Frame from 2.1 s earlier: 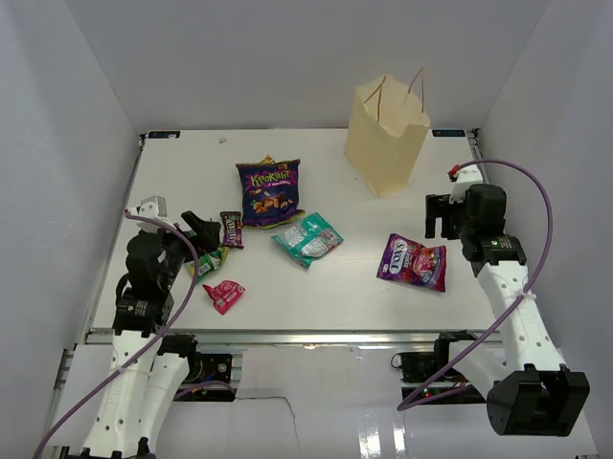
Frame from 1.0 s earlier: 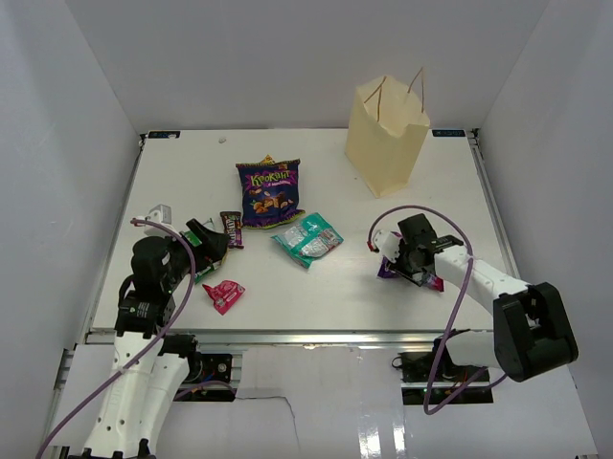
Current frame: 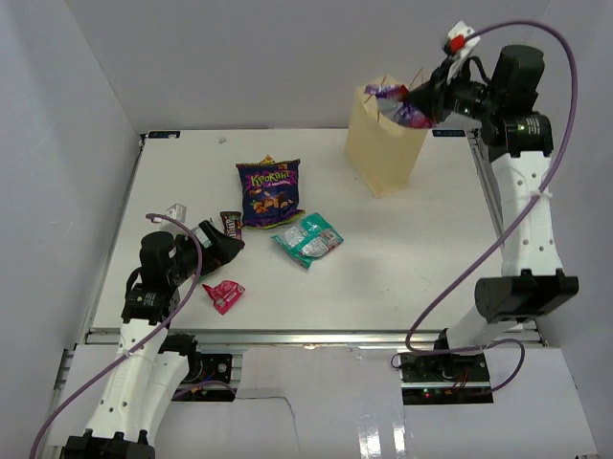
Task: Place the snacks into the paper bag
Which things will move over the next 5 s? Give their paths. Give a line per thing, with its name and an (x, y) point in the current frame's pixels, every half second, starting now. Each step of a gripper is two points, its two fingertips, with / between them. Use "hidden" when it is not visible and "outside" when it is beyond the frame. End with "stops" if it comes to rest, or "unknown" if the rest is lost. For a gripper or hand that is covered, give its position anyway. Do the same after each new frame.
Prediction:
large dark blue snack bag: (270, 194) (270, 194) (270, 194) (270, 194) (270, 194) (270, 194) (271, 194) (276, 199) (291, 221) (301, 236) (292, 242)
teal snack bag: (308, 240) (308, 240) (308, 240) (308, 240) (308, 240) (308, 240) (308, 240) (311, 244) (325, 266) (335, 278) (336, 278)
robot's left gripper: (220, 251)/(242, 241) (223, 254)/(244, 244) (225, 254)/(245, 244) (233, 253)/(253, 241) (276, 261)/(300, 247) (264, 238)/(290, 226) (237, 188)/(263, 179) (261, 196)/(264, 195) (282, 210)/(284, 209) (290, 204)/(290, 204) (256, 209)/(265, 205)
robot's right gripper: (404, 96)/(405, 95) (405, 66)/(405, 66) (403, 65)/(404, 64) (380, 138)/(396, 122) (383, 216)/(393, 191) (382, 233)/(391, 209) (380, 239)/(390, 216) (376, 247)/(384, 225) (333, 231)/(353, 222) (315, 223)/(330, 220) (302, 244)/(322, 226)

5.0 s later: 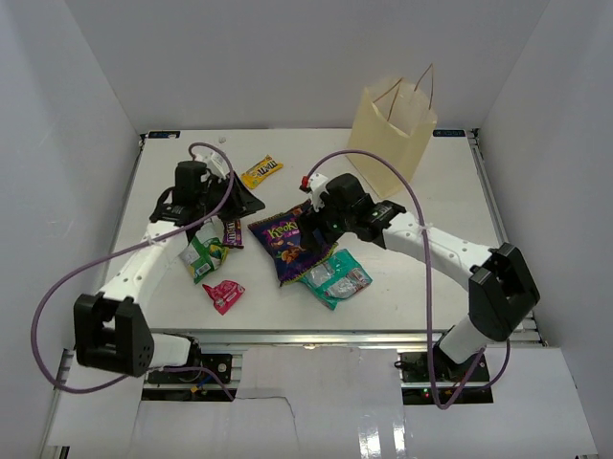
large dark blue snack bag: (292, 242) (292, 243) (300, 244) (312, 232) (363, 157) (425, 68) (443, 58) (454, 56) (449, 59) (411, 83) (390, 108)
robot's left gripper: (256, 209)/(265, 205) (247, 243)/(258, 237) (248, 255)/(257, 248) stops
robot's right gripper: (302, 244)/(322, 226) (297, 236)/(317, 224) (303, 233)/(304, 233) (314, 221)/(315, 220) (339, 177)/(339, 176) (443, 48)/(445, 47) (454, 38)/(457, 37) (464, 38)/(466, 37) (468, 35)/(471, 34) (403, 74)/(406, 72) (386, 98)/(388, 95)

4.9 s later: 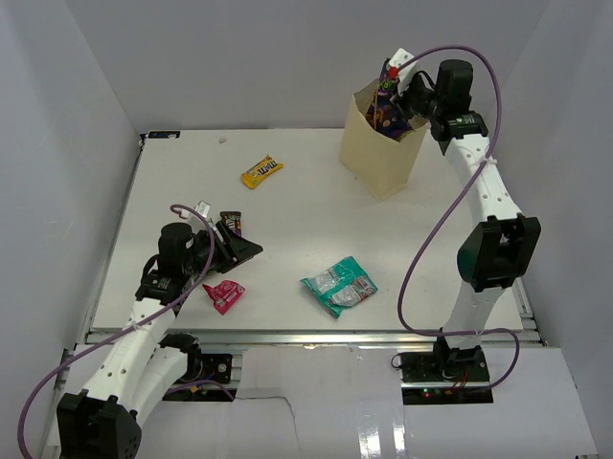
large dark blue snack bag: (390, 103) (391, 120) hidden hidden hidden hidden hidden hidden hidden hidden hidden
teal snack bag: (340, 286) (340, 286) (340, 286) (340, 286) (340, 286) (340, 286) (340, 286) (340, 286) (340, 286) (339, 288) (346, 251)
cream paper bag: (383, 141) (386, 140) (387, 140) (387, 140) (386, 141) (381, 145) (367, 152) stops
robot's left gripper: (252, 253)/(261, 247) (252, 255)/(261, 248) (252, 255)/(261, 248) (252, 255)/(261, 248) (251, 254)/(261, 248) (251, 254)/(261, 248) (251, 257)/(260, 251) (247, 257)/(258, 250) (230, 260)/(246, 249) (208, 264)/(227, 250) (206, 263)/(226, 248)
robot's right gripper: (385, 95)/(387, 93) (380, 111)/(393, 94) (394, 98)/(415, 77) (408, 104)/(433, 83) (394, 134)/(410, 121) (359, 167)/(359, 167) (354, 173)/(367, 149) (393, 175)/(404, 138) (350, 290)/(333, 264) (335, 287)/(326, 274) (339, 254)/(338, 251)

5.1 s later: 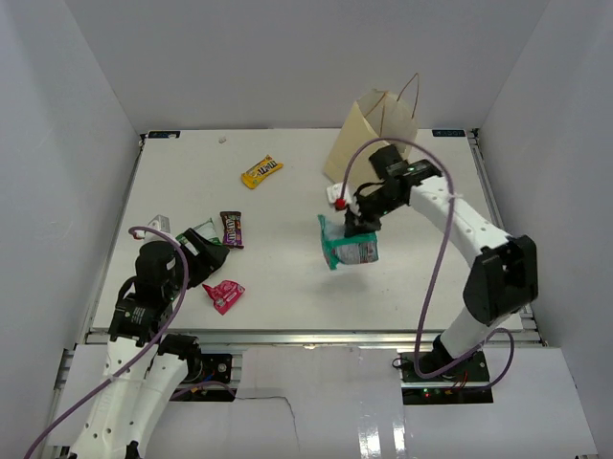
teal snack bag: (348, 242) (410, 117) (428, 77) (379, 121) (365, 128) (370, 132) (378, 131) stops
green and yellow snack bag: (203, 251) (203, 251) (203, 251) (203, 251) (203, 251) (203, 251) (203, 251) (204, 250) (209, 242) (267, 223) (282, 232)
robot's left gripper: (207, 262)/(226, 247) (212, 255)/(232, 242) (212, 254)/(231, 241) (213, 254)/(232, 241) (215, 255)/(234, 242) (214, 256)/(234, 243) (201, 265)/(224, 243) (199, 254)/(223, 238) (206, 242)/(206, 242) (263, 230)/(263, 230) (289, 244)/(289, 244)
robot's right gripper: (345, 235)/(344, 231) (420, 112)/(424, 109) (437, 69)/(442, 68) (384, 122)/(388, 121) (360, 140)/(363, 138) (350, 145)/(373, 127) (405, 121)/(434, 98) (385, 195)/(404, 173) (361, 238)/(366, 210) (311, 221)/(323, 205) (292, 227)/(302, 216)

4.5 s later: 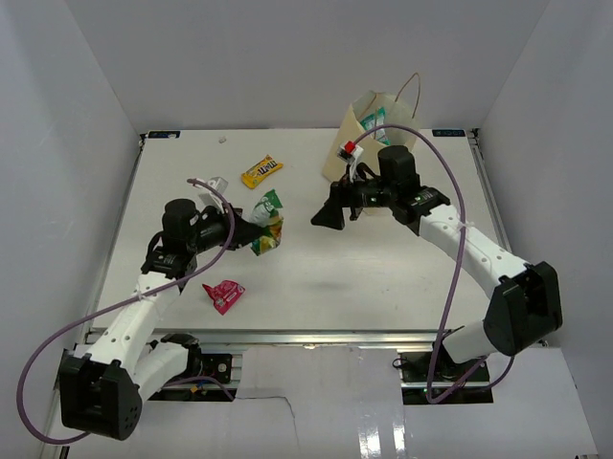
teal snack bag: (375, 132) (375, 132) (375, 132) (375, 132) (375, 132) (375, 132) (375, 132) (375, 132) (370, 138) (361, 148) (364, 149)
green and yellow snack bag: (266, 223) (281, 232) (294, 240) (294, 237) (293, 233) (298, 235) (349, 147) (398, 78) (394, 105) (375, 145) (381, 148)
cream paper bag: (370, 152) (370, 152) (370, 152) (370, 152) (370, 152) (370, 152) (370, 152) (370, 152) (365, 155) (358, 160) (360, 160)
robot's left gripper: (263, 230)/(263, 230) (289, 244)/(289, 244) (292, 250)/(292, 250) (289, 243)/(289, 243) (290, 241)/(290, 241) (288, 241)/(291, 242) (260, 224)/(277, 232) (239, 247)/(259, 248) (228, 256)/(251, 249) (226, 259)/(251, 250) (221, 279)/(244, 260)
robot's right gripper: (311, 221)/(323, 205) (292, 227)/(302, 216) (292, 233)/(298, 221) (301, 235)/(305, 218) (288, 238)/(300, 218) (291, 229)/(295, 221) (327, 162)/(328, 158) (414, 52)/(418, 50) (389, 126)/(391, 124) (360, 161)/(364, 153) (366, 138)/(385, 109)

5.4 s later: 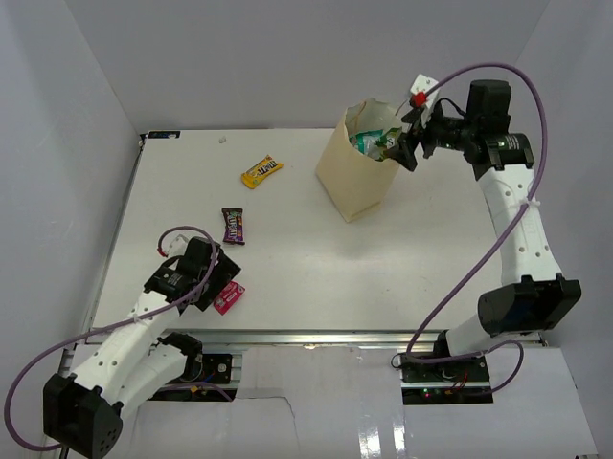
small red snack packet: (224, 296) (227, 285) (255, 258) (284, 256) (287, 255) (344, 157) (384, 95) (365, 132) (361, 139) stops
brown M&M's packet: (233, 226) (233, 226) (233, 226) (233, 226) (233, 226) (233, 226) (233, 226) (233, 226) (233, 226) (233, 226) (257, 232)
robot's left gripper: (215, 294)/(236, 271) (218, 294)/(231, 282) (265, 258)/(267, 258) (291, 261)/(292, 261) (291, 258)/(295, 261) (273, 236)/(289, 249) (237, 231)/(265, 228) (221, 235)/(246, 222) (222, 229)/(245, 218) (231, 225)/(237, 223) (256, 232)/(257, 232)
robot's right gripper: (382, 152)/(399, 121) (370, 226)/(373, 195) (334, 280)/(325, 248) (285, 256)/(292, 244) (285, 243)/(286, 243) (316, 159)/(317, 159) (406, 66)/(407, 66) (352, 127)/(366, 121) (392, 130)/(413, 114) (387, 178)/(402, 156) (331, 251)/(335, 228)

